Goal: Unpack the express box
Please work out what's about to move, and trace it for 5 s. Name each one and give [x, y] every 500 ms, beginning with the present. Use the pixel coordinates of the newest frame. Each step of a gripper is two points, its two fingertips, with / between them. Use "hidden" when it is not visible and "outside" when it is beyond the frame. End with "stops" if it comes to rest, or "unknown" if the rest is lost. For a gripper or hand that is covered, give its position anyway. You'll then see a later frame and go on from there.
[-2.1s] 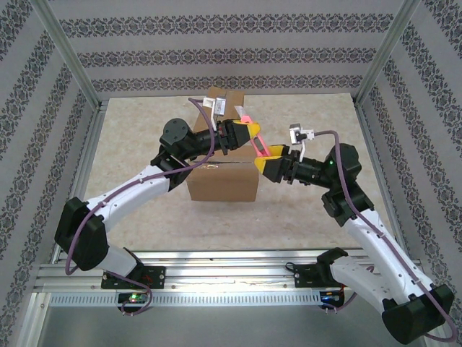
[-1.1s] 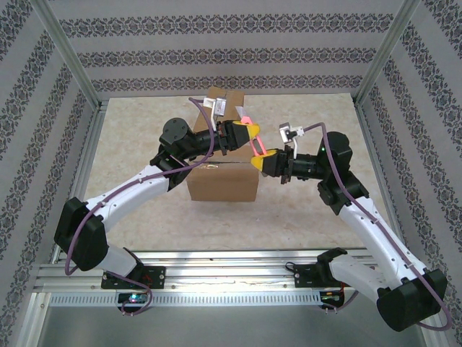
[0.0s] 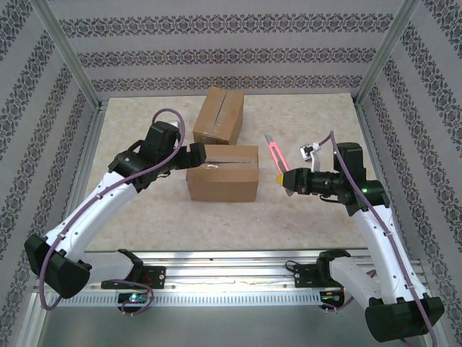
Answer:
pink utility knife: [279, 165] [281, 166] [264, 162] [256, 160] [252, 160] [251, 163] [254, 171] [258, 178] stops
taped cardboard box: [223, 173] [223, 173] [220, 172] [215, 171] [211, 170] stops
robot's right gripper: [278, 179]/[279, 180] [282, 179]/[285, 179] [261, 174]/[263, 175] [246, 175]/[249, 176] [246, 174]/[248, 175] [245, 176]/[247, 177] [266, 176]/[268, 177] [259, 194]/[261, 195] [259, 191]/[261, 192] stops

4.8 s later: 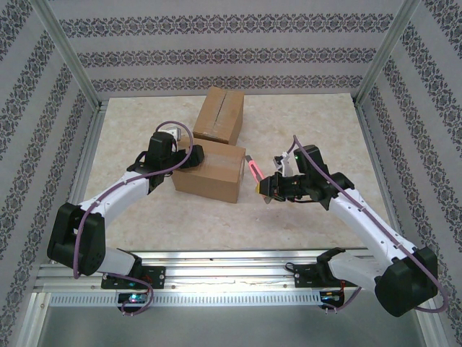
pink utility knife: [258, 179] [257, 179] [256, 180] [256, 180] [254, 181] [254, 181] [253, 182] [253, 183] [252, 186] [251, 188] [249, 193]
robot's right gripper: [257, 191]/[258, 192] [255, 191]/[257, 192] [255, 191]/[257, 192] [255, 192]/[257, 193] [252, 193]/[254, 194] [250, 194]/[252, 195] [250, 196]/[252, 197] [250, 196]/[251, 197] [249, 199]/[250, 200] [247, 203]/[249, 204] [244, 207]/[246, 208]

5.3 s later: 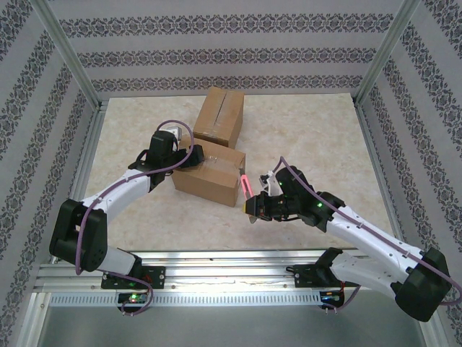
pink utility knife: [248, 196] [246, 200] [244, 203] [243, 206] [241, 209] [241, 214] [250, 215] [266, 200] [258, 203] [262, 185] [267, 168]
robot's left gripper: [178, 157]/[199, 154] [178, 157]/[199, 155] [178, 157]/[200, 155] [178, 157]/[200, 155] [178, 157]/[200, 155] [178, 156]/[200, 154] [179, 156]/[200, 154] [179, 159]/[202, 156] [164, 128]/[191, 125] [163, 135]/[188, 131] [166, 143]/[189, 139]
robot's right gripper: [243, 211]/[245, 212] [240, 216]/[242, 217] [239, 221]/[241, 222] [235, 223]/[237, 224] [233, 226]/[235, 227] [232, 232]/[234, 233] [242, 231]/[244, 232] [258, 216]/[260, 216] [252, 221]/[255, 221] [237, 206]/[239, 207] [250, 186]/[253, 187]

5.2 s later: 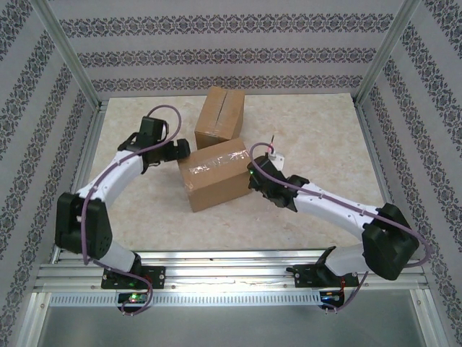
pink utility knife: [269, 160] [254, 146] [240, 132] [252, 145] [270, 165] [281, 181] [275, 176] [277, 161] [279, 156] [280, 163] [270, 172]
taped cardboard box: [216, 174] [210, 177] [205, 179] [212, 180] [222, 180] [230, 181] [228, 180] [226, 181] [226, 182] [225, 182] [220, 183]
taped cardboard box: [219, 118] [212, 119] [204, 119] stops
robot's left gripper: [161, 154]/[185, 150] [155, 185]/[178, 178] [172, 201]/[194, 195] [203, 200]/[224, 197] [214, 188]/[237, 188] [163, 152]/[190, 146] [172, 150]/[196, 142] [172, 162]/[194, 154] [146, 173]/[171, 163] [168, 148]/[191, 141] [184, 155]/[205, 148]
robot's right gripper: [257, 177]/[260, 177] [240, 153]/[242, 154] [230, 147]/[232, 147] [237, 142]/[240, 143] [277, 153]/[280, 153] [272, 203]/[275, 203] [263, 194]/[266, 194] [268, 173]/[270, 174] [266, 167]/[269, 169] [270, 176]/[272, 177] [262, 186]/[264, 187]

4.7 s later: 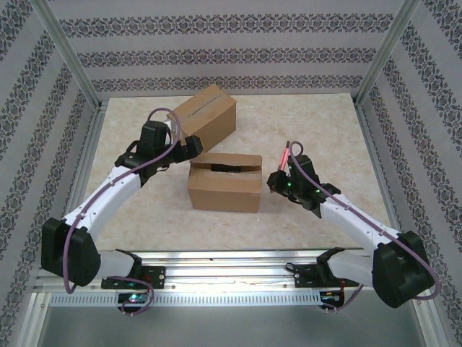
pink utility knife: [281, 166] [263, 176] [248, 181] [251, 179] [256, 186] [257, 193] [251, 201] [248, 205] [247, 200] stops
taped cardboard box: [225, 182] [217, 184] [207, 184] [204, 185] [203, 182] stops
robot's left gripper: [177, 152]/[199, 145] [183, 157]/[205, 151] [177, 160]/[200, 155] [171, 164]/[195, 159] [168, 164]/[192, 159] [166, 161]/[190, 156] stops
robot's right gripper: [270, 180]/[272, 181] [253, 191]/[256, 192] [238, 198]/[240, 199] [241, 195]/[243, 196] [253, 195]/[255, 196] [248, 212]/[250, 213] [244, 221]/[245, 222] [243, 221]/[244, 222] [242, 217]/[243, 218] stops

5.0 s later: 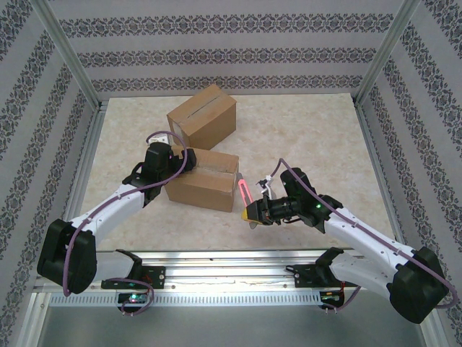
pink utility knife: [247, 200] [244, 200] [243, 203] [242, 205] [240, 208] [238, 212] [236, 218] [247, 215] [261, 201] [271, 183] [274, 179]
robot's right gripper: [242, 217]/[244, 218] [239, 218]/[241, 219] [238, 222]/[240, 222] [236, 223]/[237, 224] [234, 227]/[236, 227] [231, 231]/[233, 232] [229, 238]/[231, 238] [233, 242]/[234, 242] [263, 208]/[265, 209] [265, 194]/[266, 195] [262, 191]/[268, 195]

